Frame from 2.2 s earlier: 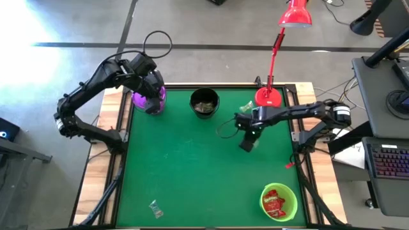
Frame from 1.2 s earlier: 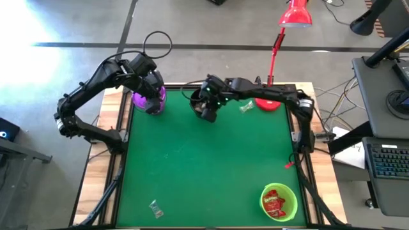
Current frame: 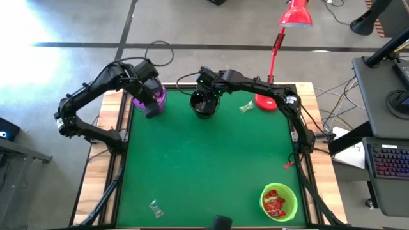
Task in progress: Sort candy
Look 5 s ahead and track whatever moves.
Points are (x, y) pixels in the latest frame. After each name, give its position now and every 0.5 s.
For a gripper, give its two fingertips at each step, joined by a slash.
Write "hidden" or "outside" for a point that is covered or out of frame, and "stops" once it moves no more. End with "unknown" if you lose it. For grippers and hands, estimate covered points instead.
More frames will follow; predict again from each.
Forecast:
robot's left gripper: (156, 104)/(158, 108) (151, 129)/(153, 134) (152, 153)/(154, 158) (152, 172)/(157, 176) (155, 187)/(161, 190) (156, 202)/(163, 204) (145, 210)/(153, 210) (155, 214)/(162, 214) (152, 210)/(160, 209) (154, 208)/(161, 208) (158, 206)/(158, 206)
robot's right gripper: (206, 99)/(208, 94) (209, 96)/(210, 91) (216, 90)/(219, 85) (222, 88)/(225, 84) (229, 93)/(232, 88) (232, 94)/(234, 89) (238, 96)/(239, 91) stops

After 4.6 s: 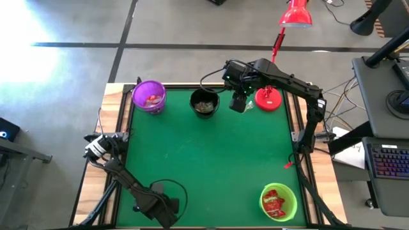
robot's left gripper: (155, 207)/(160, 207) (158, 205)/(159, 205) (164, 193)/(164, 193) (172, 161)/(173, 161) (173, 127)/(173, 127) (183, 103)/(183, 103) (192, 95)/(192, 95) (200, 99)/(200, 99) (201, 98)/(201, 99) (196, 98)/(196, 102) (189, 91)/(189, 95)
robot's right gripper: (237, 97)/(239, 92) (237, 97)/(239, 92) (240, 99)/(242, 94) (240, 99)/(242, 95) (239, 99)/(243, 94) (242, 92)/(246, 88) (245, 85)/(249, 81) (245, 85)/(249, 81) (245, 85)/(249, 81) (243, 89)/(248, 86) (249, 95)/(253, 90)

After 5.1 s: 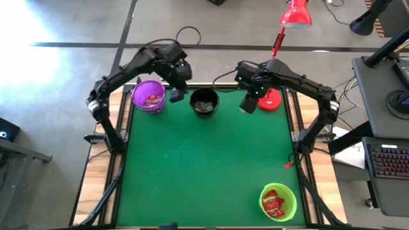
robot's left gripper: (188, 89)/(188, 93) (178, 88)/(178, 92) (174, 88)/(174, 93) (171, 91)/(171, 95) stops
robot's right gripper: (250, 99)/(253, 94) (252, 101)/(255, 97) (246, 101)/(247, 96) (247, 106)/(249, 101) (247, 107)/(248, 103) (244, 109)/(245, 103) (244, 111)/(244, 104) (245, 111)/(245, 104) (244, 111)/(244, 105) (244, 111)/(245, 106) (245, 110)/(245, 110)

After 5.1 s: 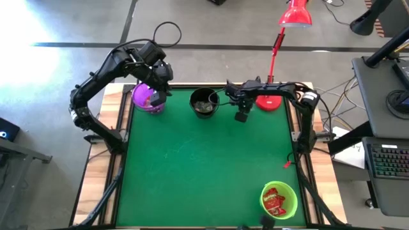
robot's left gripper: (171, 91)/(171, 95) (170, 92)/(170, 97) (170, 93)/(170, 97) (170, 93)/(170, 97) (169, 93)/(170, 97) (163, 94)/(164, 98) (159, 89)/(159, 95) (161, 99)/(161, 104) (150, 105)/(151, 110) (142, 106)/(143, 111) (144, 105)/(145, 110)
robot's right gripper: (245, 109)/(245, 109) (237, 104)/(237, 104) (213, 103)/(213, 103) (203, 101)/(203, 101) (202, 102)/(204, 100) (212, 101)/(215, 98) (232, 96)/(235, 93) (250, 100)/(251, 97) (263, 114)/(263, 109) (284, 109)/(283, 103) (277, 119)/(276, 113)

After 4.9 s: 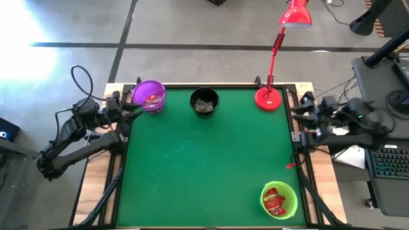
robot's left gripper: (144, 106)/(145, 111) (145, 106)/(146, 111) (146, 106)/(147, 110) (147, 107)/(148, 111) (150, 107)/(151, 111) (151, 107)/(152, 111) (157, 109)/(158, 112) (156, 108)/(157, 111) stops
robot's right gripper: (280, 116)/(278, 111) (270, 126)/(269, 121) (261, 133)/(260, 128) (257, 137)/(257, 132) stops

